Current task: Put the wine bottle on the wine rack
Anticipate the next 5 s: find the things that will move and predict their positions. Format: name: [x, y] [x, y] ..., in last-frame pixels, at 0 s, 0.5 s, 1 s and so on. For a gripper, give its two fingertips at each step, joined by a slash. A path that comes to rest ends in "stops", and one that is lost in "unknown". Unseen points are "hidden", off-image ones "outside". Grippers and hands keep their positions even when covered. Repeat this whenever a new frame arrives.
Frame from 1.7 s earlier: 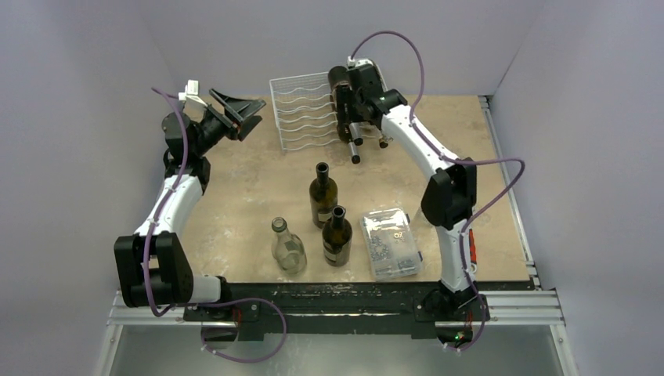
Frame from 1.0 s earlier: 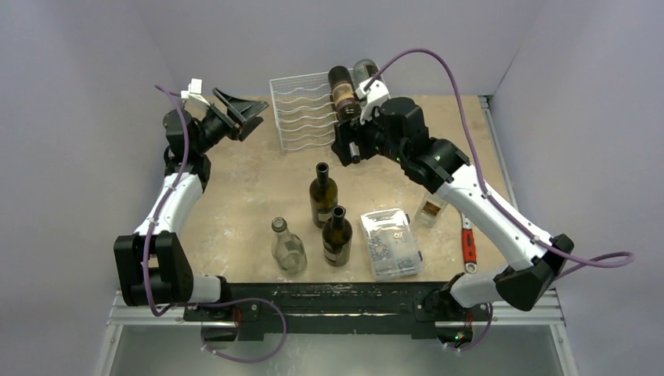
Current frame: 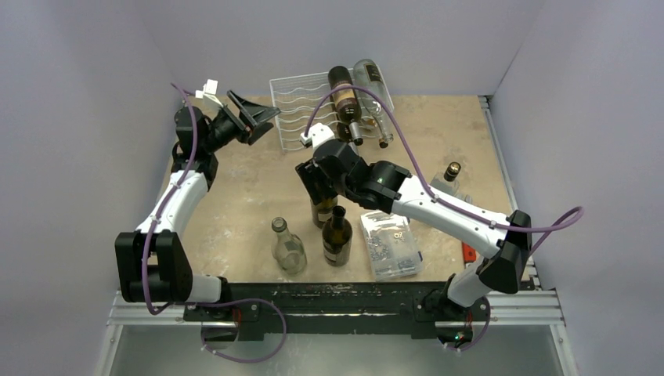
dark green wine bottle: [324, 197] [321, 199] [319, 197] [313, 163] [308, 128] [304, 98] [279, 101] [271, 112] [273, 114] stops
clear square bottle with gold label: [435, 200] [435, 200] [435, 200] [435, 200] [435, 200] [435, 200] [429, 190] [420, 185] [409, 197] [400, 192] [395, 188]
robot's left gripper: [272, 124]/[278, 110] [272, 125]/[279, 111] [272, 125]/[279, 111] [272, 124]/[278, 111] [267, 117]/[274, 106] [265, 112]/[270, 101] [265, 112]/[265, 100] stops
robot's right gripper: [309, 188]/[331, 173] [313, 183]/[322, 177] [314, 178]/[323, 173] [336, 140]/[345, 141] [343, 119]/[349, 123] [348, 99]/[351, 105] [322, 110]/[322, 116] [314, 117]/[315, 122] [314, 121]/[315, 126] [310, 133]/[312, 138] [297, 150]/[299, 153]

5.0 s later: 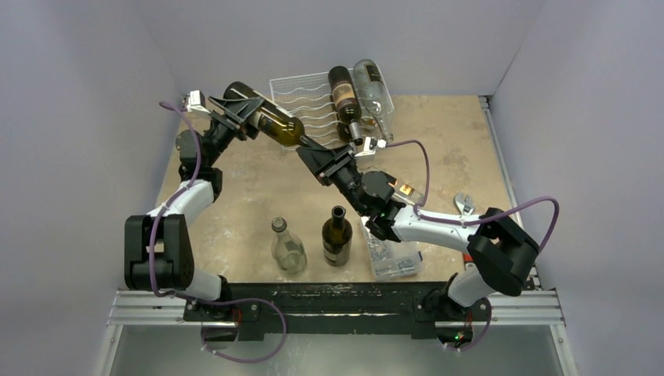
dark green wine bottle: [269, 117] [273, 120] [275, 124] [277, 131] [277, 132] [276, 130] [287, 135] [308, 142] [328, 149] [330, 153] [329, 159]
robot's left gripper: [267, 111]/[263, 98] [271, 115]/[267, 101] [273, 120]/[272, 107] [279, 127]/[281, 115] [279, 126]/[281, 114] [276, 124]/[280, 111] [274, 132]/[282, 114] [263, 132]/[273, 114] [233, 112]/[253, 99] [227, 124]/[258, 122] [230, 125]/[261, 126]
robot's right gripper: [297, 150]/[299, 153] [293, 160]/[304, 163] [288, 156]/[315, 149] [288, 161]/[311, 148] [293, 170]/[311, 157] [297, 170]/[304, 166] [304, 162]/[311, 159] [321, 163]/[329, 162] [339, 180]/[347, 179] [340, 186]/[348, 184] [338, 188]/[346, 187]

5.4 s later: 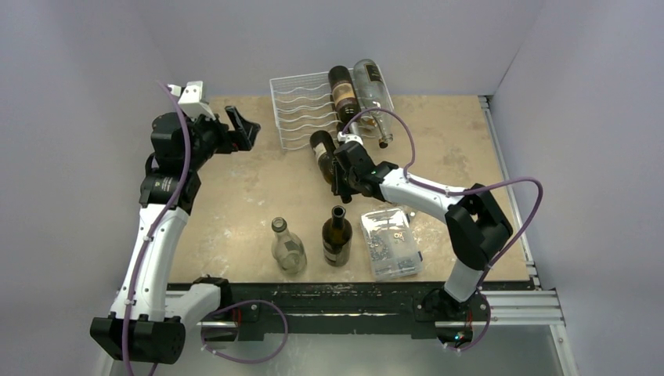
dark green wine bottle: [328, 161] [326, 150] [322, 139] [321, 128] [321, 122] stops
robot's right gripper: [334, 188]/[342, 187] [331, 179]/[339, 179] [324, 169]/[332, 168] [321, 158]/[328, 157] [322, 152]/[329, 151] [315, 147]/[331, 144] [316, 150]/[338, 146] [321, 163]/[345, 155] [351, 178]/[377, 165] [365, 186]/[390, 172] [368, 187]/[388, 174]

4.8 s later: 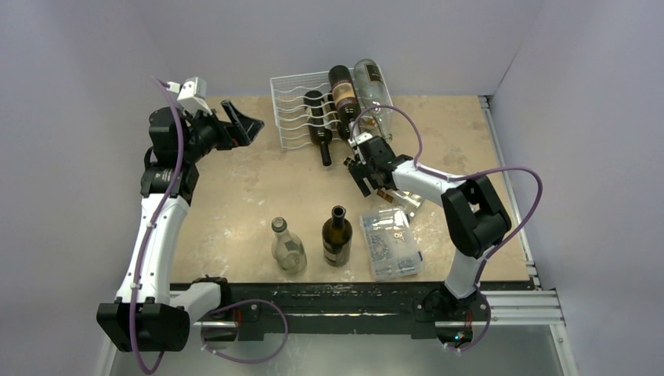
clear square bottle with gold label: [389, 194] [385, 194] [386, 199] [388, 195] [377, 168] [358, 150] [334, 147] [320, 145] [315, 144] [313, 150] [305, 152]
robot's left gripper: [236, 125]/[262, 122] [238, 125]/[263, 123] [239, 126]/[263, 123] [240, 127]/[264, 124] [245, 128]/[268, 124] [263, 124]/[282, 123] [284, 129]/[307, 148] [295, 145]/[317, 167] [296, 148]/[317, 168] [299, 152]/[314, 167] [292, 155]/[308, 170]
robot's right gripper: [367, 188]/[391, 174] [366, 188]/[383, 174] [372, 194]/[387, 179] [371, 187]/[388, 171] [371, 163]/[393, 155] [358, 138]/[379, 143] [333, 137]/[348, 146] [322, 132]/[334, 142] [317, 136]/[329, 145] [317, 140]/[327, 149] [320, 151]/[340, 152]

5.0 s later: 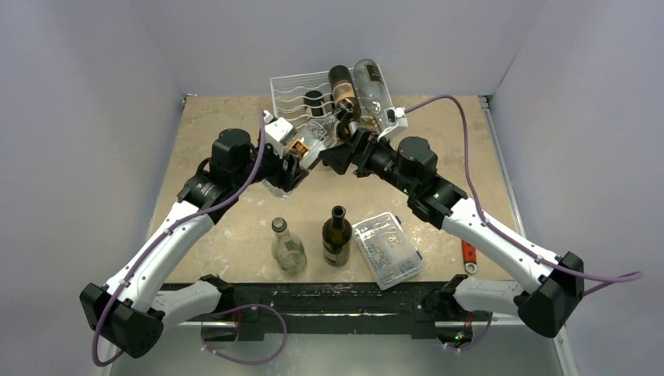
clear square bottle with gold label: [304, 152] [304, 154] [304, 154] [303, 154] [303, 157] [303, 159] [305, 162] [305, 160] [303, 161] [316, 154] [329, 151]
robot's left gripper: [291, 156]/[307, 170] [289, 158]/[305, 172] [287, 159]/[304, 173] [288, 159]/[304, 174] [287, 161]/[303, 176] [287, 162]/[303, 176] [288, 163]/[304, 178] [279, 157]/[300, 174] [256, 135]/[287, 148] [236, 125]/[272, 136] [233, 126]/[269, 135]
robot's right gripper: [321, 153]/[342, 153] [359, 152]/[391, 138] [369, 160]/[391, 130] [358, 137]/[362, 103] [349, 139]/[344, 108] [334, 134]/[329, 116] [337, 136]/[333, 128] [339, 139]/[336, 130] [340, 149]/[337, 140] [336, 160]/[336, 151] [324, 159]/[328, 150]

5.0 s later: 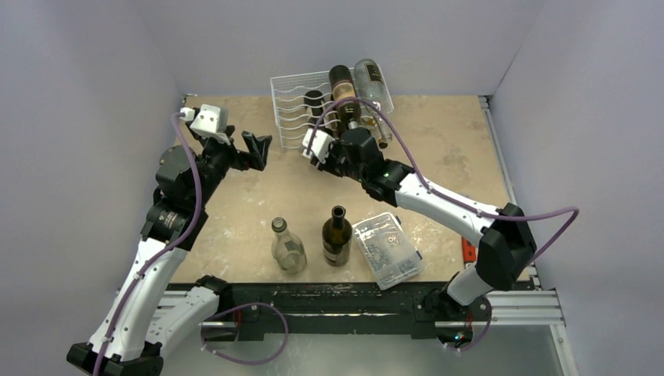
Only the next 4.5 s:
clear square bottle with gold label: [330, 152] [324, 159] [322, 172] [315, 175] [311, 175] [308, 174] [306, 176] [309, 179] [312, 174] [319, 154]
robot's right gripper: [322, 157]/[326, 148] [322, 159]/[329, 153] [344, 190]/[350, 183] [346, 202]/[351, 195] [335, 208]/[347, 193] [333, 203]/[339, 196] [330, 198]/[335, 190] [330, 195]/[336, 188] [333, 195]/[340, 189] [332, 178]/[339, 172]

